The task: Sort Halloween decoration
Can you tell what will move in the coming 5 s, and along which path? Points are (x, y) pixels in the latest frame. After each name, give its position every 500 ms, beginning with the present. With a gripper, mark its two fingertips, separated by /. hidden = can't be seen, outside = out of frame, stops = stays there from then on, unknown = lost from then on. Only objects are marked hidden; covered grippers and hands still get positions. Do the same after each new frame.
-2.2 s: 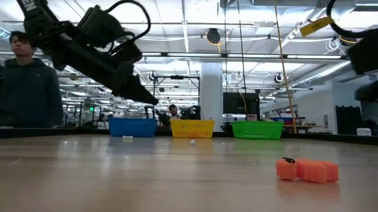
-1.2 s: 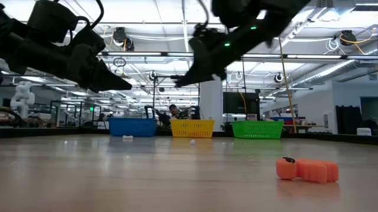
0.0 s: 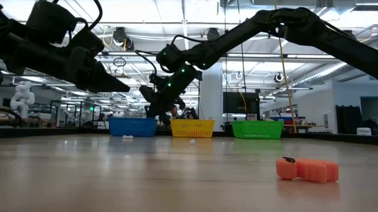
small white bone: (193, 143) (193, 143) (193, 143) (193, 143) (193, 143) hidden (209, 135) (217, 117) hidden hidden hidden
robot's left gripper: (128, 88)/(128, 88) (127, 91)/(127, 91) (126, 94)/(126, 94) (126, 94)/(126, 94) (126, 94)/(126, 94) (126, 94)/(126, 94) (126, 94)/(126, 94) (125, 94)/(125, 94) (125, 94)/(125, 94) (125, 94)/(125, 94) (152, 85)/(152, 85)
robot's right gripper: (149, 116)/(151, 116) (163, 100)/(166, 100) (190, 102)/(187, 103) (199, 134)/(190, 133) (195, 143)/(188, 142) (203, 146)/(201, 145) (210, 144)/(210, 144) (213, 113)/(213, 113) (237, 114)/(237, 114) (251, 130)/(252, 130) (248, 104)/(250, 105)

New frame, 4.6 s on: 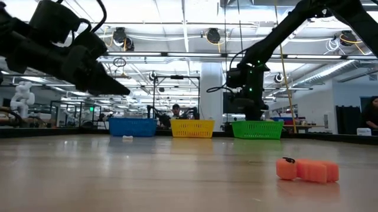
orange Halloween ornament: (308, 170) (308, 170) (308, 170) (308, 170) (279, 151) (251, 131) (229, 115) hidden hidden hidden hidden
robot's left gripper: (127, 92)/(127, 92) (160, 85)/(160, 85) (199, 85)/(199, 85) (239, 89)/(238, 77) (286, 163)/(312, 171) (279, 175)/(280, 175) (210, 107)/(210, 107) (180, 104)/(180, 104) (183, 119)/(184, 119) (185, 122)/(186, 122) (186, 98)/(188, 98)
robot's right gripper: (251, 130)/(252, 130) (249, 99)/(250, 100) (257, 99)/(257, 99) (245, 91)/(245, 91) (243, 89)/(243, 89) (243, 89)/(243, 89) (242, 88)/(242, 88) (235, 79)/(235, 79) (236, 79)/(236, 79) (236, 79)/(236, 79) (238, 83)/(238, 83)

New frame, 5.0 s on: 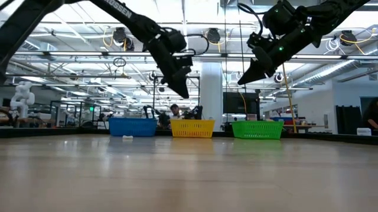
small white bone: (128, 138) (128, 138) (128, 138) (128, 138) (128, 138) (128, 138) (128, 138) (128, 138) (128, 138) (149, 134) (182, 134)
robot's left gripper: (186, 98)/(188, 98) (189, 86)/(189, 86) (160, 84)/(160, 84) (147, 84)/(147, 84) (147, 83)/(147, 83) (131, 87)/(131, 87) (119, 108)/(119, 108) (128, 127)/(126, 129) (126, 140)/(124, 142) (130, 138)/(130, 138) (171, 117)/(171, 117)
robot's right gripper: (238, 83)/(238, 83) (239, 84)/(239, 84) (239, 84)/(239, 84) (232, 83)/(232, 83) (223, 82)/(223, 82) (222, 82)/(222, 82) (229, 89)/(229, 89) (233, 87)/(233, 87) (233, 87)/(233, 87) (233, 87)/(233, 87) (245, 81)/(245, 81)

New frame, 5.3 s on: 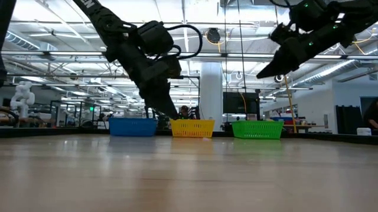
small white bone: (207, 139) (220, 140) (233, 140) (235, 140) (233, 141) (235, 139) (239, 137) (243, 117) (252, 116) hidden hidden
robot's left gripper: (177, 117)/(177, 117) (204, 117)/(205, 116) (190, 114)/(190, 114) (178, 117)/(178, 117) (176, 118)/(176, 118) (176, 119)/(176, 119) stops
robot's right gripper: (256, 77)/(256, 77) (258, 85)/(258, 85) (247, 115)/(248, 116) (235, 135)/(240, 136) (227, 145)/(233, 145) (235, 152)/(236, 152) (235, 140)/(235, 140) (236, 115)/(236, 115) (254, 115)/(254, 115) (263, 129)/(263, 129) (277, 134)/(277, 134)

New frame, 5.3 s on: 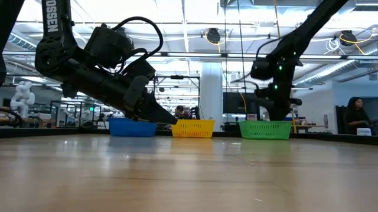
red-orange Halloween ornament: hidden hidden hidden hidden hidden hidden hidden (252, 108) (208, 97) (192, 109) hidden
robot's left gripper: (175, 122)/(175, 122) (175, 121)/(175, 121) (175, 121)/(175, 121) (175, 121)/(175, 121) (175, 121)/(175, 121) (171, 126)/(171, 126) (157, 111)/(157, 111) (144, 104)/(144, 104) stops
robot's right gripper: (273, 128)/(275, 128) (272, 100)/(273, 100) (325, 103)/(325, 103) outside outside outside outside (249, 105)/(249, 105) (208, 92)/(208, 92) (192, 112)/(192, 112) (190, 122)/(191, 122)

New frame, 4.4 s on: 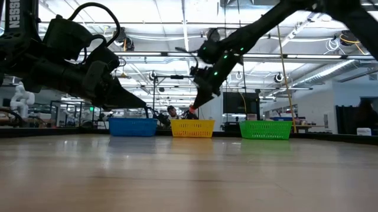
robot's left gripper: (144, 104)/(144, 104) (144, 104)/(144, 104) (143, 97)/(143, 97) (132, 80)/(132, 80) (131, 75)/(131, 75) (128, 68)/(128, 68) (118, 71)/(118, 71) (102, 61)/(102, 61) (104, 61)/(104, 61) (105, 66)/(105, 66) (105, 69)/(105, 69)
robot's right gripper: (195, 107)/(195, 107) (190, 122)/(191, 122) (191, 113)/(192, 113) (202, 86)/(202, 86) (240, 75)/(240, 75) (263, 70)/(263, 70) (274, 74)/(274, 74) (278, 61)/(278, 61) (283, 60)/(283, 60) (287, 92)/(287, 92) (290, 69)/(290, 69)

